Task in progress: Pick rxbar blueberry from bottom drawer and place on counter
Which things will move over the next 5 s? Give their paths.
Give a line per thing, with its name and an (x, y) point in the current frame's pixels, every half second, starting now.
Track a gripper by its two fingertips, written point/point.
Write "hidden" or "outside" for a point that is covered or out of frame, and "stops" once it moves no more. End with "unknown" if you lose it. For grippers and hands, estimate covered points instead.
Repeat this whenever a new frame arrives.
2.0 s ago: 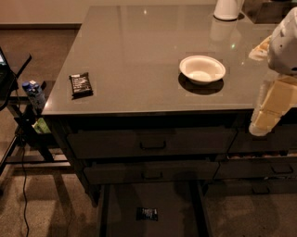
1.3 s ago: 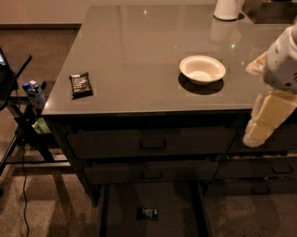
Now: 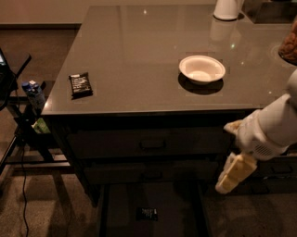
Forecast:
robot gripper: (225, 128)/(220, 191) (219, 143)/(213, 201) (214, 152)/(209, 209) (210, 160)/(205, 215) (204, 170)/(200, 223) (199, 178)/(195, 229) (195, 186)/(191, 235) (189, 195)/(185, 235) (185, 198)/(182, 235) (182, 198)/(178, 235) (177, 198)/(171, 235)

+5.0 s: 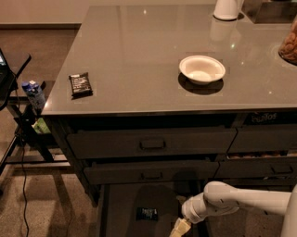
robot gripper: (177, 198)/(171, 235) (168, 195)/(165, 235) (163, 195)/(160, 235) (159, 195)/(157, 235) (151, 197)/(151, 235) (151, 197)/(150, 235) (150, 195)/(148, 234) (150, 194)/(148, 232) stops

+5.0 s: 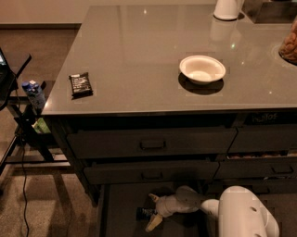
blue RXBAR blueberry bar: (147, 214) (147, 214) (147, 214) (148, 207) (148, 206) (147, 207) (147, 211) (148, 210) (151, 207) stops
robot gripper: (149, 194)/(147, 231) (150, 195)/(147, 229) (149, 196)/(145, 220) (148, 198)/(145, 212) (147, 199)/(146, 212) (146, 201)/(145, 213) (146, 205)/(145, 217) (146, 205)/(145, 217) (150, 202)/(148, 214) stops

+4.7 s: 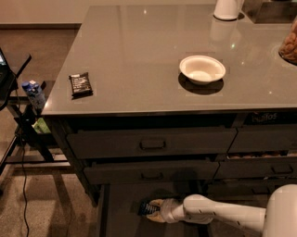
blue RXBAR blueberry bar: (150, 209) (152, 208) (154, 207) (153, 205) (153, 202) (153, 198) (151, 193) (150, 189) (149, 181) (148, 171) (150, 165)
robot gripper: (149, 203)/(147, 216) (152, 202)/(149, 216) (154, 201)/(151, 215) (154, 199)/(151, 213) (153, 195)/(150, 210) (152, 190)/(149, 206) (150, 185)/(147, 201) (149, 181)/(146, 197) (148, 173)/(145, 190) (148, 162)/(145, 181) (149, 156)/(146, 175)

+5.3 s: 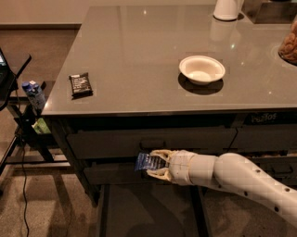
blue RXBAR blueberry bar: (152, 162) (156, 153) (158, 145) (159, 134) (160, 123) (159, 109) (153, 90) (143, 83) (139, 78) stops
robot gripper: (150, 153)/(147, 172) (154, 143)/(151, 163) (156, 135)/(153, 155) (157, 124)/(154, 145) (158, 113)/(155, 134) (157, 98)/(153, 121) (152, 79)/(148, 101) (141, 72)/(139, 94) (137, 67)/(135, 89) stops

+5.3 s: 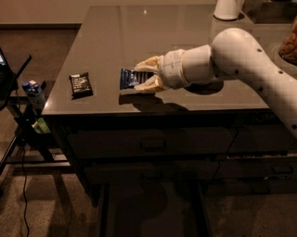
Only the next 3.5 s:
blue RXBAR blueberry bar: (138, 79) (135, 81) (130, 82) (127, 83) (125, 84) (125, 84) (125, 87) (124, 90)
robot gripper: (135, 68)/(135, 87) (131, 70)/(132, 88) (126, 71)/(128, 88) (123, 72)/(125, 90) (121, 73)/(123, 90) (121, 73)/(123, 91) (123, 62)/(127, 99) (126, 50)/(131, 107)

